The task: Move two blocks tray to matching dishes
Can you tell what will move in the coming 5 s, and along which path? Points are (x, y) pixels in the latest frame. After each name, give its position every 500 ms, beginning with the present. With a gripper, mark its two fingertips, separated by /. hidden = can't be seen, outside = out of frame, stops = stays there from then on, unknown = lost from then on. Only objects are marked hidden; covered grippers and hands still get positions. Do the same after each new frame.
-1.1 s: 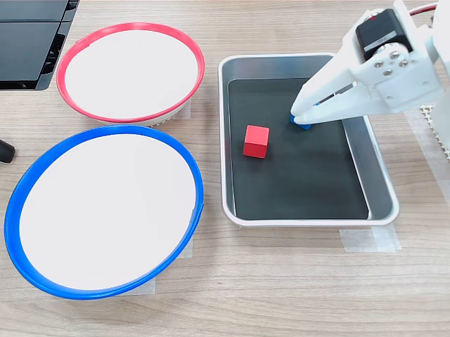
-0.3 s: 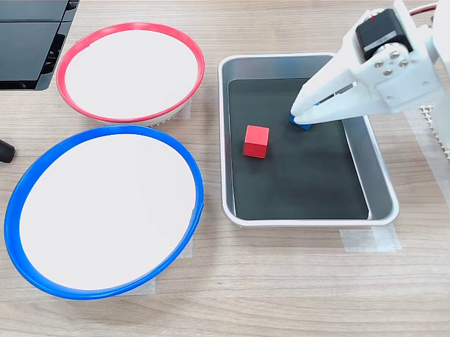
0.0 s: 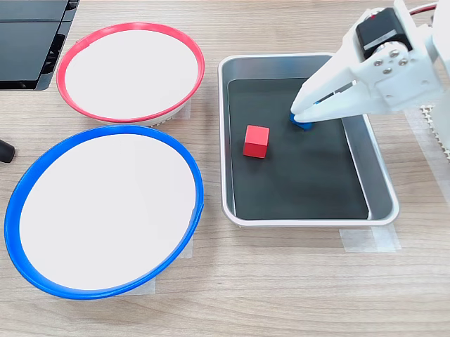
red cube: (256, 141) (256, 141) (257, 138) (221, 100) (163, 66) (140, 84) (127, 85) (127, 85) (127, 85) (127, 85) hidden
blue cube: (305, 112) (305, 112) (305, 112) (305, 112) (305, 112) (305, 112) (305, 112) (297, 110) (261, 112) (155, 153) (113, 218)
gripper: (306, 102)/(306, 102) (287, 81)/(280, 82) (254, 120)/(245, 145) (251, 113)/(249, 121) (152, 53)/(146, 58) (172, 47)/(169, 51) (308, 72)/(308, 73) (282, 88)/(305, 107) (272, 92)/(279, 99) (167, 145)/(164, 155) (111, 130)/(103, 135)

